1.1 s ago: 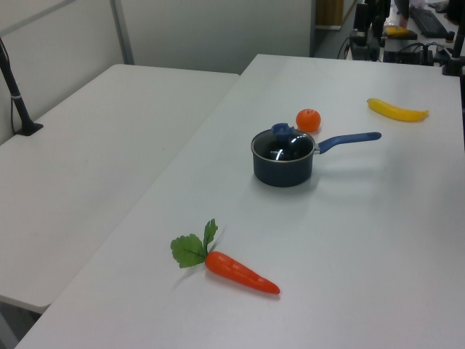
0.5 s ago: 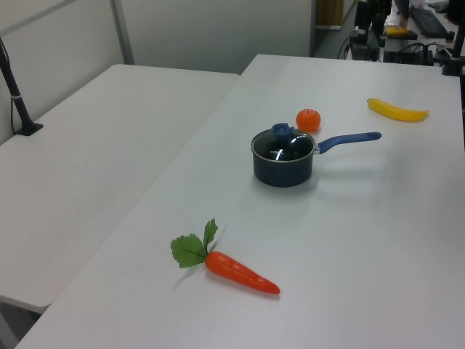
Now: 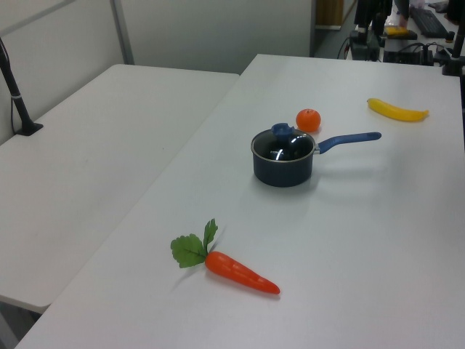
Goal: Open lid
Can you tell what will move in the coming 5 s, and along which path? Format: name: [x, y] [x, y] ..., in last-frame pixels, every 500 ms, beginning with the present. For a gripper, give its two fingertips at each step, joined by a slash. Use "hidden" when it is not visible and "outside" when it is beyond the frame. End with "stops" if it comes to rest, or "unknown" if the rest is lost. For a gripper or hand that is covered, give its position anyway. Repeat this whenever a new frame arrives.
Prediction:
glass pot lid with blue knob: [283, 144] [283, 144] [283, 144] [283, 144] [283, 144] [283, 144] [283, 144] [284, 144] [291, 125] [327, 102] [353, 104]
gripper: [377, 35]/[362, 43] [364, 47]/[349, 54] [306, 91]/[287, 99] [289, 110]/[268, 118] [290, 120]/[270, 130] [293, 128]/[274, 137] [292, 130]/[277, 138] [291, 131]/[277, 138] [297, 113]/[283, 120] [332, 90]/[318, 96] [361, 90]/[349, 96]

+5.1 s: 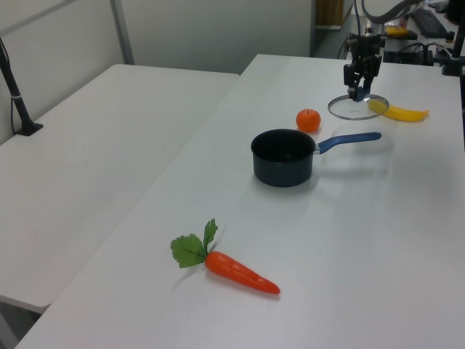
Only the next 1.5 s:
glass pot lid with blue knob: [358, 105] [355, 125] [352, 133] [351, 134]
gripper: [365, 93]/[353, 99] [364, 116]/[352, 122] [360, 122]/[348, 128] [361, 115]/[344, 125]

